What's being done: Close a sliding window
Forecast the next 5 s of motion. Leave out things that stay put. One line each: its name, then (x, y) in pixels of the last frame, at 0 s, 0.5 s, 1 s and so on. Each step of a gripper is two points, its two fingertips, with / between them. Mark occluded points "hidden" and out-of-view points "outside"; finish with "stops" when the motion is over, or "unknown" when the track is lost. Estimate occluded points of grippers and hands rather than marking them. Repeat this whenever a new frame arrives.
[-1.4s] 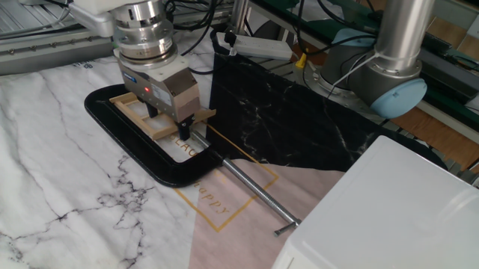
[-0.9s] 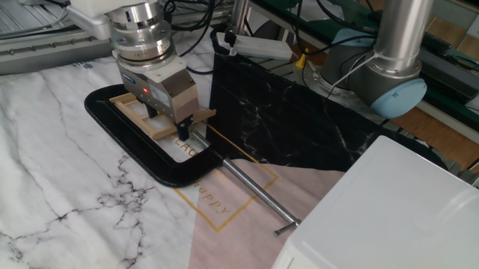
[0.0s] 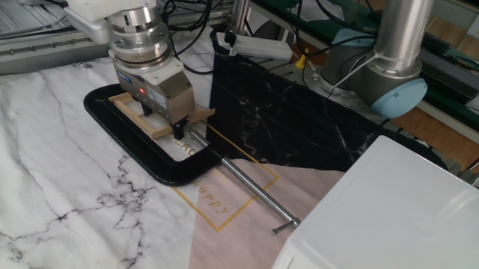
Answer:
gripper: (179, 133)/(150, 111) (182, 137)/(153, 115) (178, 136)/(149, 116) (169, 124)/(157, 113) (176, 109)/(169, 103) (181, 114)/(167, 101) (173, 111)/(165, 105) (173, 117)/(157, 105) (173, 110)/(157, 98) (188, 91)/(171, 79) (172, 102)/(148, 91)

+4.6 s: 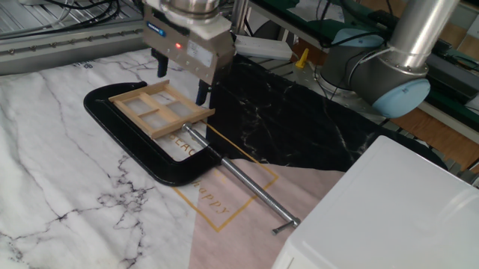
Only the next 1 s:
gripper: (188, 91)/(170, 79) (169, 101)/(145, 89) (176, 97)/(153, 85)

